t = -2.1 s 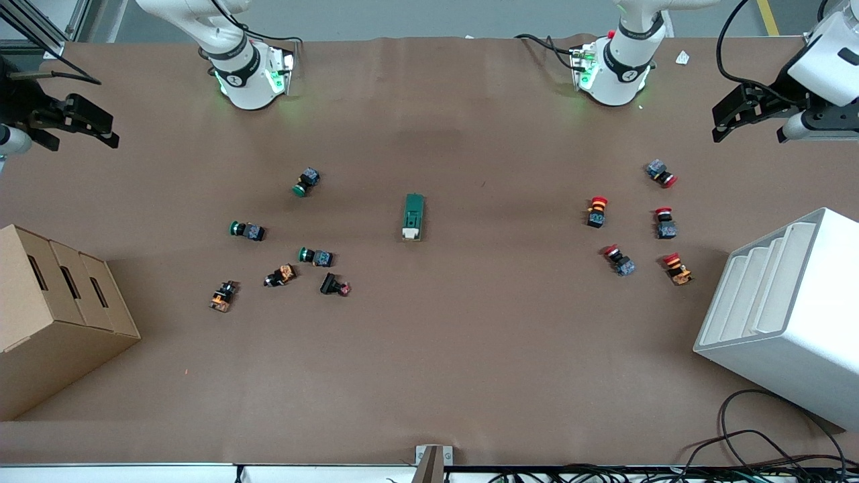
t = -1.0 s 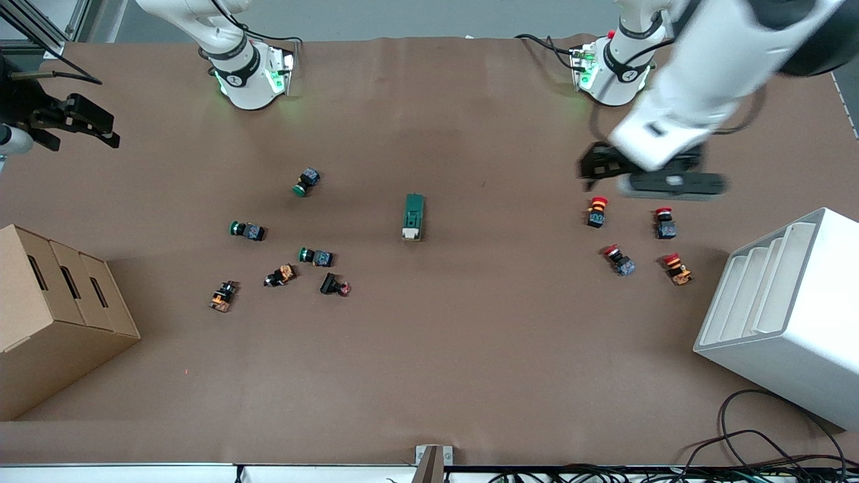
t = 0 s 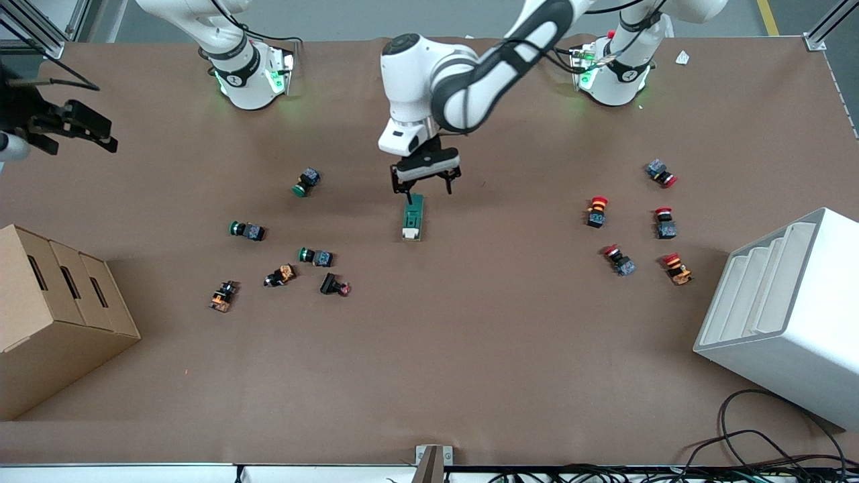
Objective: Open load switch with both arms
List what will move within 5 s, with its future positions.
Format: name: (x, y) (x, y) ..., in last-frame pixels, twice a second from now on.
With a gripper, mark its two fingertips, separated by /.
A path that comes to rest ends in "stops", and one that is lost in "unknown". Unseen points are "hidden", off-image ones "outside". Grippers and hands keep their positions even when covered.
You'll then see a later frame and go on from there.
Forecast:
robot's left gripper: (413, 203)/(449, 193) (397, 197)/(430, 192) (400, 197)/(432, 195) stops
robot's right gripper: (63, 152)/(117, 150) (106, 206)/(153, 206) (189, 207)/(228, 227) (313, 211)/(336, 244) (379, 219)/(390, 253) (397, 214)/(406, 247) (402, 208)/(411, 241) (405, 200)/(415, 233) (400, 189)/(411, 223) (399, 182)/(410, 215) (402, 173)/(415, 206)

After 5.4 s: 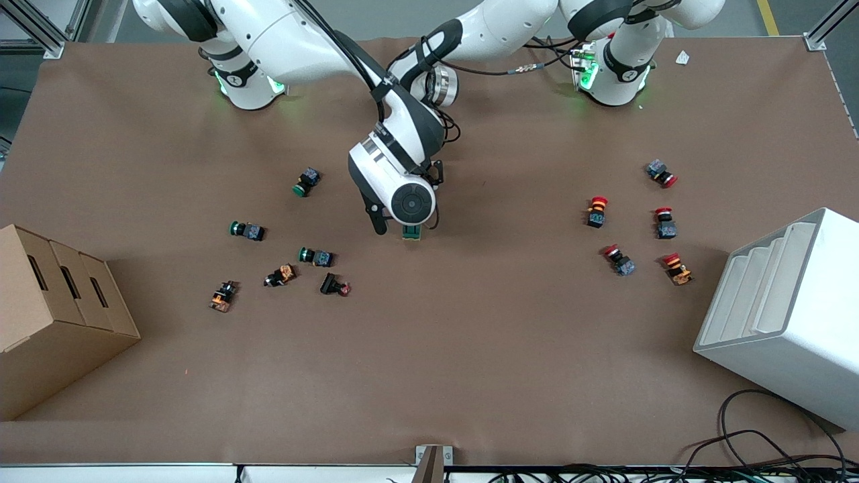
robot's left gripper: (399, 199)/(431, 200) (399, 199)/(431, 200) (399, 199)/(431, 200) (400, 198)/(431, 199) (396, 190)/(429, 185) (411, 202)/(448, 188) (463, 246)/(507, 227) (527, 258)/(577, 244) (602, 229)/(658, 223) (674, 195)/(735, 196) (685, 156)/(744, 159)
robot's right gripper: (401, 171)/(414, 204) (399, 169)/(411, 201) (400, 171)/(412, 202) (350, 208)/(375, 237) (254, 235)/(290, 252) (168, 249)/(209, 253) (120, 249)/(165, 248) (108, 245)/(154, 244) (89, 230)/(138, 230) (82, 218)/(132, 219) (73, 216)/(124, 217)

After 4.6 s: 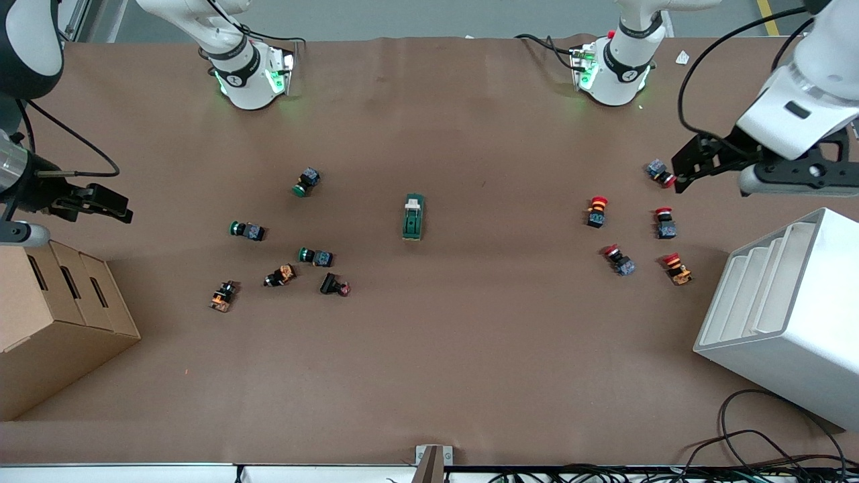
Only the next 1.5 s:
robot's left gripper: (679, 189)/(740, 192) (686, 152)/(745, 155) (691, 146)/(748, 148) (702, 148)/(760, 149)
robot's right gripper: (81, 218)/(131, 219) (70, 216)/(121, 217) (74, 211)/(125, 211) (79, 190)/(129, 190)

